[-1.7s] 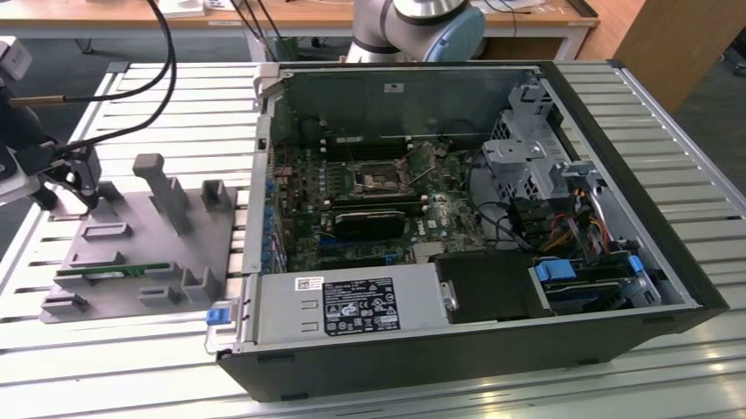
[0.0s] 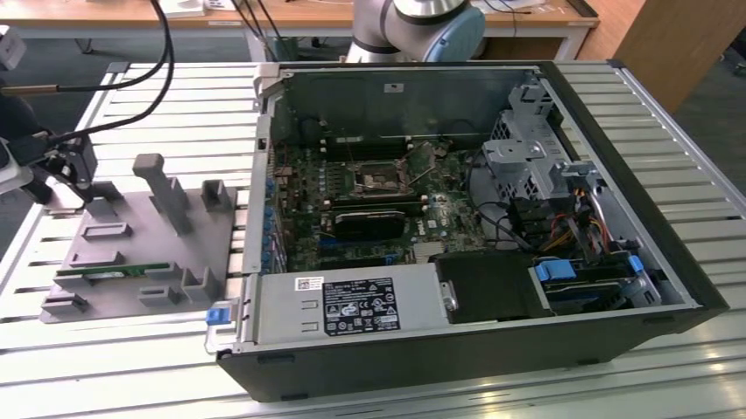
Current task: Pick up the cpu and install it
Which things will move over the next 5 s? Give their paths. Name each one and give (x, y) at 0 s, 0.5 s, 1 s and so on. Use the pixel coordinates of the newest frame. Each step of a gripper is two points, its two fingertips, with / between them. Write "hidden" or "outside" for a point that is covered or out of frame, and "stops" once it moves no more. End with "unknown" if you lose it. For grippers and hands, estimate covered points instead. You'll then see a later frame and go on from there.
square silver CPU: (63, 198) (56, 188) (48, 178) (41, 168) (31, 156) (20, 143) (11, 129) (2, 115) hidden hidden hidden
gripper: (88, 206)/(50, 207) (84, 200)/(45, 202) (77, 190)/(37, 192) (68, 178)/(27, 179) (60, 166)/(17, 167) (52, 152)/(7, 153) (44, 140)/outside (35, 127)/outside (24, 110)/outside (13, 94)/outside (8, 85)/outside

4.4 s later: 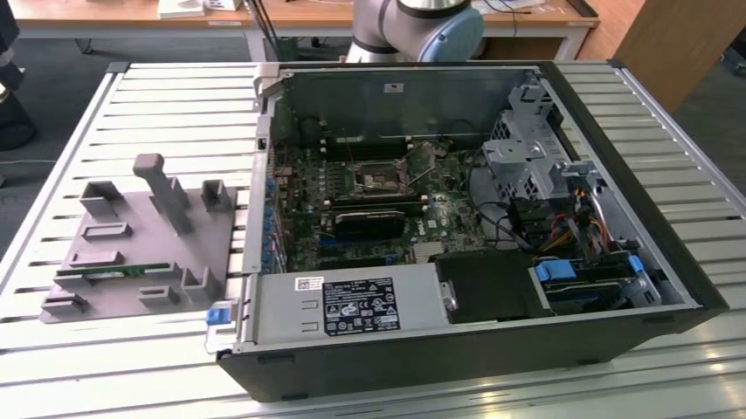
square silver CPU: hidden hidden hidden hidden (13, 73) (22, 73) (36, 73) (53, 73) (76, 73) (100, 72) (125, 72)
gripper: (15, 97)/outside (7, 85)/outside (17, 84)/outside (29, 84)/outside (43, 84)/outside (57, 84)/(7, 83) (71, 83)/(21, 83) (86, 83)/(37, 83) (106, 83)/(58, 82) (129, 82)/(81, 82) (153, 81)/(106, 81)

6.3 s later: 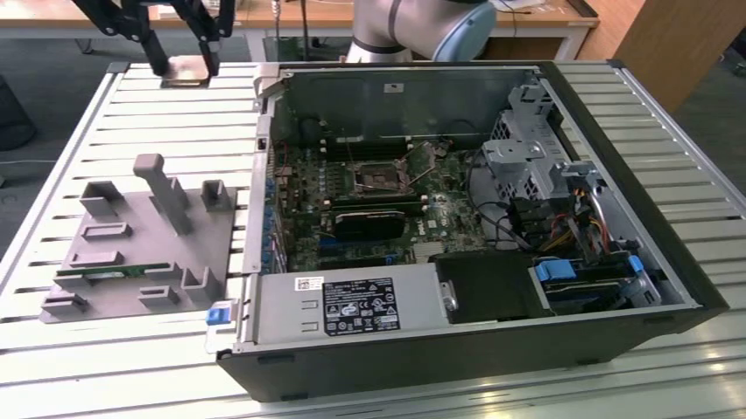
square silver CPU: (185, 71) (209, 71) (232, 71) (254, 71) (273, 72) (290, 73) (311, 75) (331, 77) (352, 78) (371, 78) (382, 79)
gripper: (212, 80)/(167, 80) (234, 80)/(189, 80) (257, 80)/(213, 80) (280, 80)/(236, 80) (291, 81)/(248, 80) (311, 81)/(268, 81) (331, 84)/(290, 84) (352, 86)/(312, 86) (372, 86)/(332, 86) (389, 87)/(350, 87) (401, 87)/(362, 87)

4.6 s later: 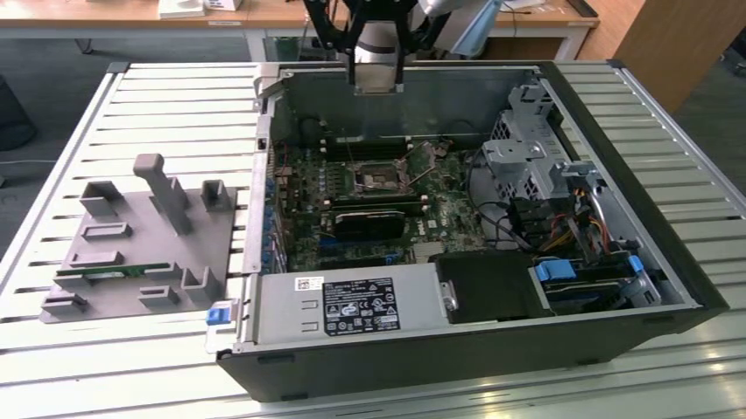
square silver CPU: (375, 78) (384, 79) (386, 80) (386, 81) (386, 82) (387, 83) stops
gripper: (393, 87)/(354, 87) (402, 87)/(363, 87) (404, 89)/(365, 88) (405, 90)/(366, 87) (406, 91)/(368, 86) (407, 93)/(369, 86) (408, 95)/(371, 86) (409, 97)/(373, 86) (409, 99)/(375, 86) stops

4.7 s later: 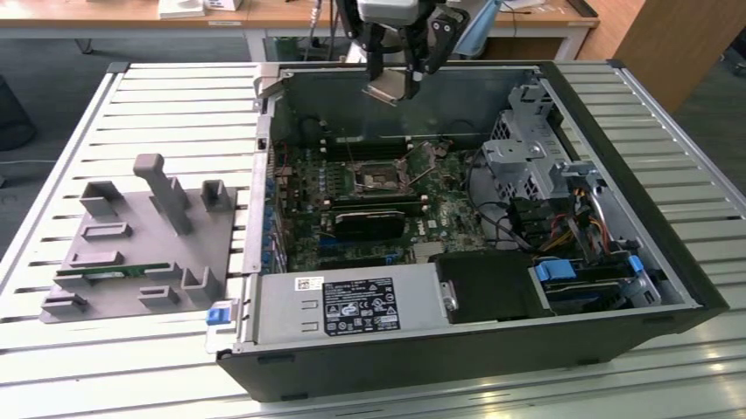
gripper: (410, 102)/(377, 87) (409, 104)/(379, 87) (409, 106)/(381, 88) (409, 108)/(383, 89) (408, 110)/(385, 89) (408, 111)/(386, 90) (407, 113)/(388, 91) (406, 114)/(389, 91) stops

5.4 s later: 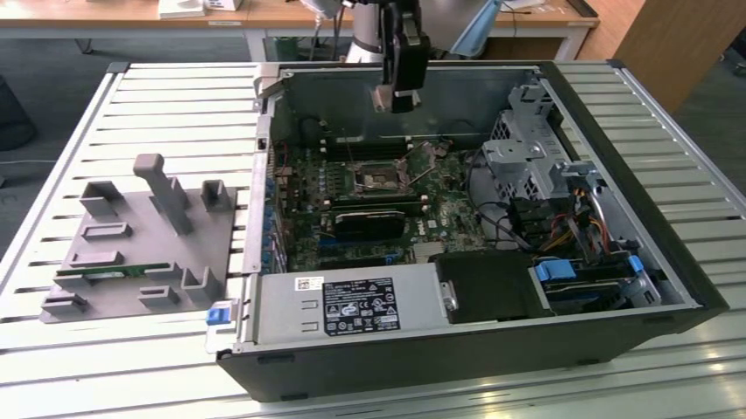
square silver CPU: (395, 98) (396, 100) (396, 100) (394, 98) (393, 101) (391, 103) (391, 106) (390, 109) (390, 111) stops
gripper: (402, 118)/(393, 94) (400, 121)/(395, 96) (399, 122)/(394, 98) (397, 119)/(392, 96) (395, 120)/(391, 98) (394, 123)/(389, 101) (393, 127)/(389, 104) (393, 129)/(388, 107) (393, 132)/(388, 109) stops

